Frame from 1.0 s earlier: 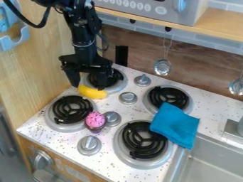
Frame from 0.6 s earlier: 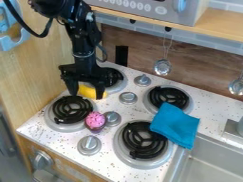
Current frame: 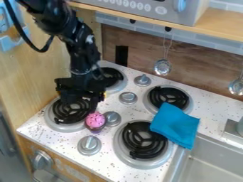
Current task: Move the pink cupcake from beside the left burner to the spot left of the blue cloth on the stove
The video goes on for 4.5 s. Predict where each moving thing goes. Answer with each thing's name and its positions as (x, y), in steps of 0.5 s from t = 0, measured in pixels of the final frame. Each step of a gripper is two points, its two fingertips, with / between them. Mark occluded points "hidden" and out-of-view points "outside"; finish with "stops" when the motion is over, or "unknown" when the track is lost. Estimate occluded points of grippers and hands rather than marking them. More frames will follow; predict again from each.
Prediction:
pink cupcake: (95, 122) (95, 122) (95, 122) (94, 121) (94, 122) (95, 122) (104, 111) (123, 94) (131, 100) (135, 103)
black robot gripper: (68, 109)/(92, 112) (69, 119)/(93, 126) (76, 121)/(100, 127) (80, 121)/(102, 127) (82, 123)/(104, 128) (84, 123)/(106, 128) (93, 112)/(114, 117) (112, 95)/(134, 99) (121, 100)/(141, 104) (124, 104)/(144, 108)

